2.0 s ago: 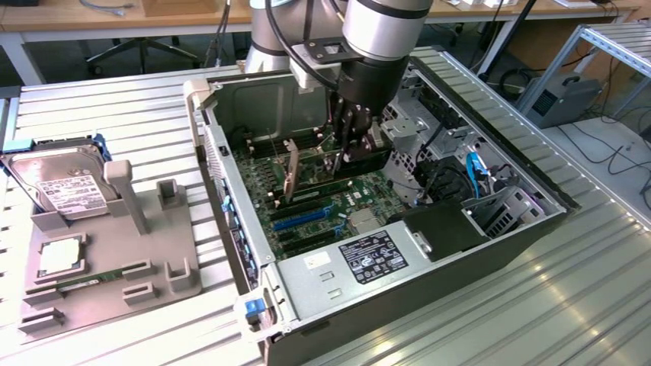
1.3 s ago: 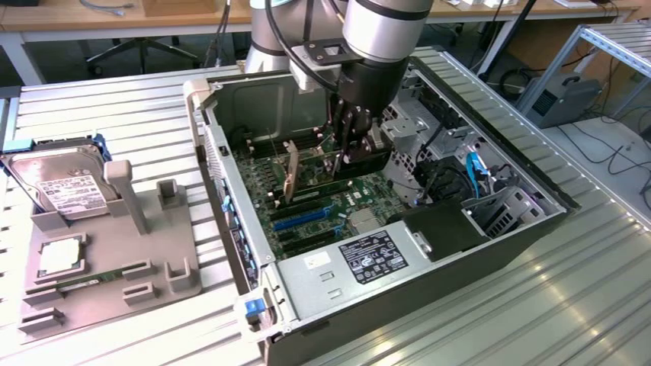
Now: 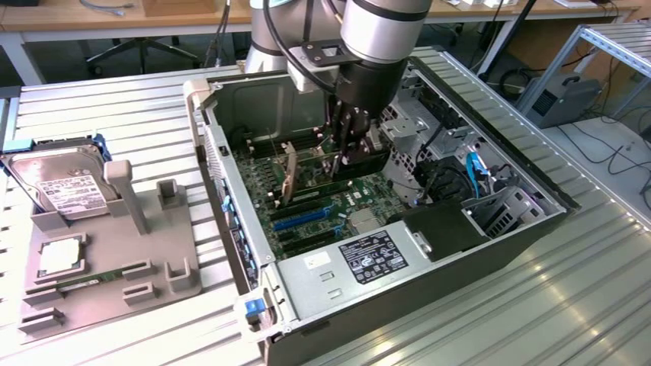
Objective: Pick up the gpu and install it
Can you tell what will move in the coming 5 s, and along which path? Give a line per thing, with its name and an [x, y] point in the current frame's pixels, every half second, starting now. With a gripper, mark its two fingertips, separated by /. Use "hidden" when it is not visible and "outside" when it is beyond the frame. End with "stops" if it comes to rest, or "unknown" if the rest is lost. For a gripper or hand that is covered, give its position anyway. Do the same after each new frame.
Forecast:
graphics card: [333, 172] [331, 173] [329, 175] [327, 176] [324, 178] [322, 179] [320, 181] [318, 183] [315, 185] [312, 188] [310, 191]
gripper: [336, 160]/[341, 169] [334, 161]/[339, 170] [333, 162]/[338, 171] [330, 164]/[335, 174] [326, 166]/[331, 176] [323, 169]/[328, 178] [321, 171]/[325, 180] [320, 173]/[325, 182] [319, 175]/[323, 184] [317, 178]/[322, 187] [315, 180]/[319, 190]

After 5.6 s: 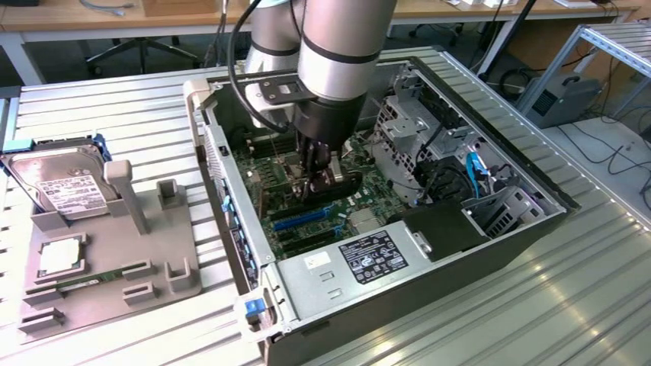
graphics card: [306, 194] [303, 196] [301, 199] [299, 200] [299, 201] [299, 201] [299, 202] stops
gripper: [308, 185]/[312, 195] [305, 188]/[309, 197] [302, 190]/[306, 200] [300, 192]/[304, 202] [300, 193]/[304, 203] [300, 194]/[304, 203] stops

